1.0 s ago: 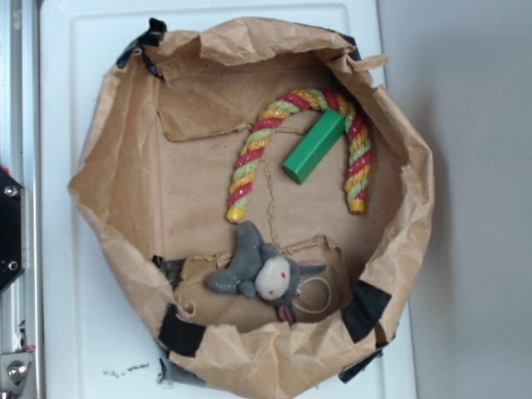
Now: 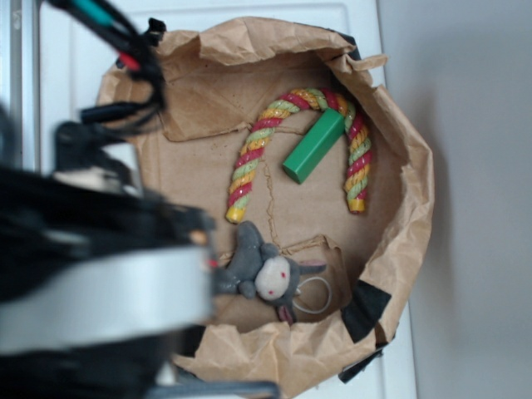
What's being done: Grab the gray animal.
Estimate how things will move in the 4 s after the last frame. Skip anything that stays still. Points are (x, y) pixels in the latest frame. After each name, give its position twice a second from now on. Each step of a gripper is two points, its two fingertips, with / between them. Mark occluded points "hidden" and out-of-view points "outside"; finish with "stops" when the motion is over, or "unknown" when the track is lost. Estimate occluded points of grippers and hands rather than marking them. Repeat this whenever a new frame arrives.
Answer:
gray plush animal: (261, 273) (261, 273) (261, 273) (261, 273) (261, 273) (263, 276) (273, 282) (295, 286) hidden
black robot gripper: (123, 160)/(125, 387) (139, 163)/(143, 384) (161, 154)/(168, 359) (194, 126)/(203, 300) (216, 136)/(221, 278) (223, 195)/(218, 307) (248, 234)/(241, 313) (291, 254)/(281, 304) (313, 224)/(305, 277)

